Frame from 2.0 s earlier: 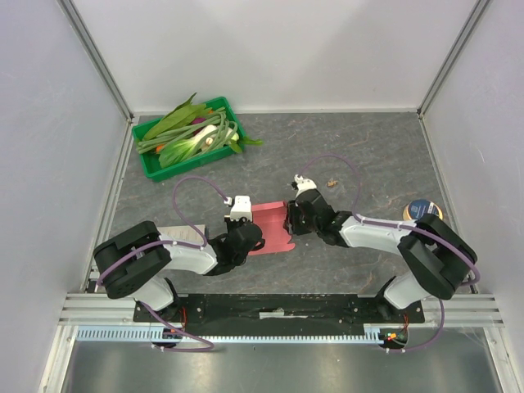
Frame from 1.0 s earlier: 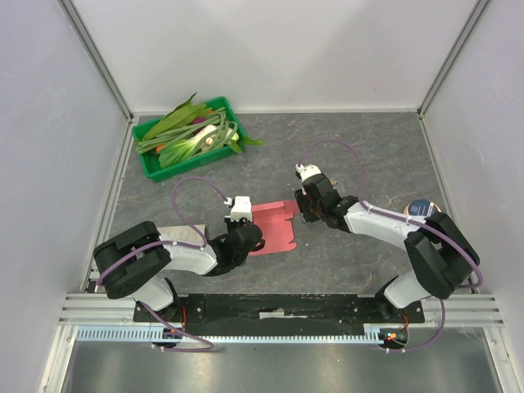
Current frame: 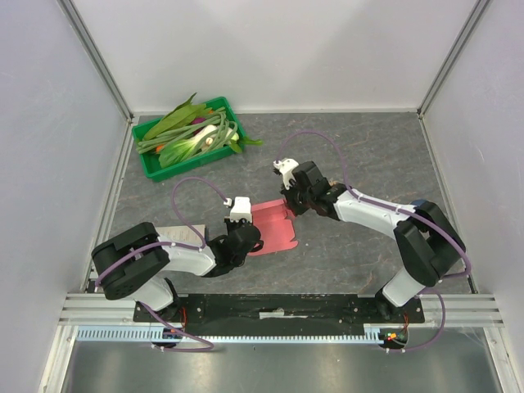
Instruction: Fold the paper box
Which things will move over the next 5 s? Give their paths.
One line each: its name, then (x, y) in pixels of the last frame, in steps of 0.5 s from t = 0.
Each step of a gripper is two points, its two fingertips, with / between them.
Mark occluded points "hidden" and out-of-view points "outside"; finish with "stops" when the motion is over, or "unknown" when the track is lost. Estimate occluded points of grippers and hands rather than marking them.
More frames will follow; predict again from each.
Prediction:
pink paper box: (269, 227) (269, 228) (266, 218) (262, 208) (261, 204) (260, 203) (260, 202) (265, 204) (268, 204) (269, 204) (272, 206)
robot's left gripper: (247, 219)/(247, 219) (246, 219)/(246, 219) (246, 222)/(251, 222) (237, 229)/(248, 230) (248, 231)/(251, 231) (280, 218)/(280, 218) (290, 228)/(290, 228) (250, 200)/(256, 200) (234, 187)/(242, 186) (245, 180)/(247, 180) (248, 200)/(249, 200)
robot's right gripper: (288, 206)/(288, 206) (286, 209)/(286, 209) (288, 209)/(288, 209) (290, 205)/(290, 205) (291, 204)/(291, 204) (291, 205)/(291, 205) (290, 204)/(290, 204) (296, 202)/(296, 202) (297, 206)/(302, 203) (289, 190)/(305, 181) (285, 192)/(291, 188)

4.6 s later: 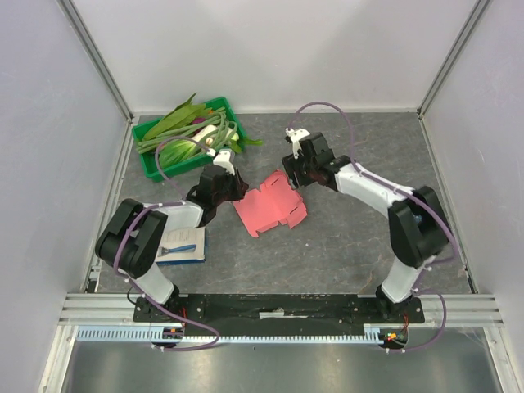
pink paper box: (269, 204) (273, 207) (276, 208) (279, 209) (280, 210) (280, 210) (279, 210) stops
robot's left gripper: (245, 185)/(247, 185) (251, 204)/(251, 204) (247, 194)/(254, 193) (249, 191)/(256, 192) (255, 181)/(262, 184) (253, 196)/(255, 198) (258, 176)/(265, 179) (264, 173)/(269, 177) (264, 178)/(269, 181) stops
robot's right gripper: (289, 182)/(304, 175) (283, 189)/(285, 187) (282, 183)/(282, 183) (284, 186)/(285, 184) (284, 186)/(285, 185) (283, 185)/(284, 184) (282, 186)/(283, 185) stops

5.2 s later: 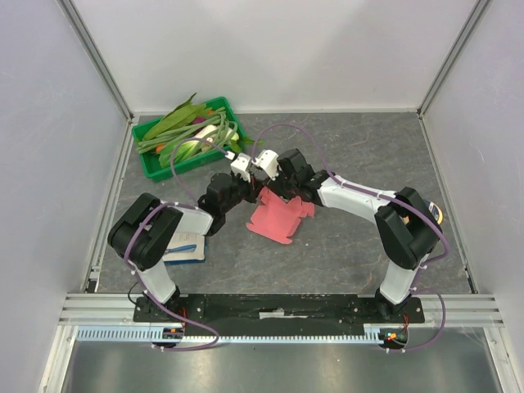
pink paper box: (280, 214) (284, 214) (287, 213) (286, 212) (287, 213) (289, 215) (290, 215) stops
robot's left gripper: (265, 182)/(265, 182) (263, 187)/(263, 187) (262, 186)/(262, 186) (261, 186)/(261, 186) (262, 188)/(262, 188) (252, 194)/(259, 197) (249, 206)/(256, 207) (267, 204)/(271, 207) (272, 204)/(276, 206) (268, 200)/(276, 204) (276, 193)/(276, 193)
robot's right gripper: (280, 192)/(288, 181) (284, 169)/(307, 170) (271, 183)/(281, 198) (276, 178)/(279, 188) (280, 183)/(280, 183) (285, 188)/(285, 188) (284, 188)/(284, 188) (284, 188)/(284, 188) (288, 191)/(288, 191) (288, 193)/(288, 193) (293, 191)/(293, 191)

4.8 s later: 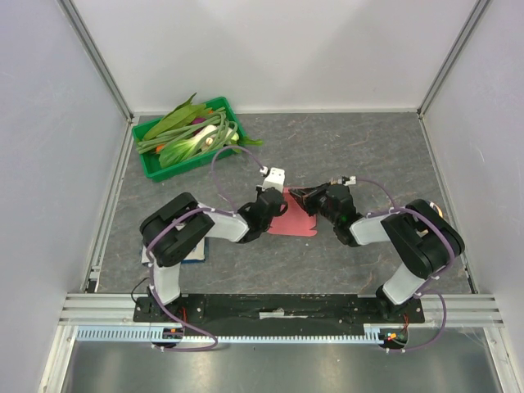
pink paper box: (294, 211) (290, 218) (289, 219) (289, 219) (290, 218) (290, 215) (289, 212) (284, 209) (280, 205) stops
robot's left gripper: (274, 195)/(274, 195) (265, 202)/(271, 203) (263, 210)/(272, 213) (243, 210)/(252, 212) (264, 203)/(270, 206) (270, 199)/(271, 200) (273, 192)/(273, 192) (264, 188)/(264, 188) (254, 192)/(254, 192) stops
robot's right gripper: (290, 192)/(290, 192) (286, 196)/(286, 196) (285, 198)/(285, 198) (285, 198)/(285, 198) (285, 197)/(285, 197) (287, 196)/(287, 196) (291, 192)/(291, 192) (284, 202)/(284, 202) (289, 193)/(292, 197) (279, 191)/(284, 197) (277, 190)/(282, 197)

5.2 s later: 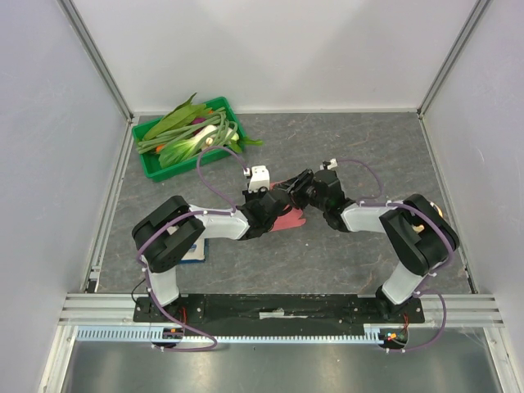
robot's left gripper: (255, 195)/(255, 195) (255, 195)/(255, 195) (255, 196)/(255, 196) (248, 203)/(254, 202) (239, 216)/(260, 218) (237, 188)/(259, 190) (258, 174)/(277, 181) (269, 187)/(278, 191) (269, 191)/(279, 196) stops
robot's right gripper: (275, 186)/(280, 193) (276, 185)/(278, 187) (278, 186)/(278, 186) (277, 189)/(277, 189) (277, 187)/(277, 187) (276, 188)/(278, 190) (293, 183)/(307, 184) (300, 185)/(307, 184) (305, 201)/(311, 201) (303, 198)/(306, 198) (302, 200)/(302, 200)

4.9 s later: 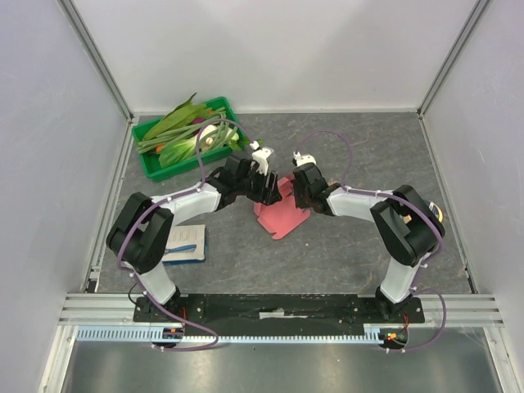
pink paper box: (281, 208) (281, 209) (277, 210) (277, 210) (276, 210) (274, 211) (267, 205) (260, 199) (261, 203) (261, 209) (261, 214)
robot's left gripper: (268, 192)/(280, 198) (261, 185)/(269, 189) (289, 218)/(289, 218) (296, 216)/(296, 216) (296, 211)/(296, 211) (280, 213)/(280, 213) (296, 207)/(296, 207) (282, 215)/(282, 215) (277, 208)/(277, 208) (281, 209)/(281, 209) (280, 216)/(281, 216)
robot's right gripper: (300, 199)/(300, 199) (299, 205)/(300, 204) (309, 194)/(317, 194) (303, 187)/(311, 183) (294, 187)/(301, 181) (291, 186)/(296, 180) (289, 184)/(289, 184) (287, 186)/(287, 186) (286, 186)/(286, 186) (282, 191)/(282, 191) (278, 198)/(278, 198)

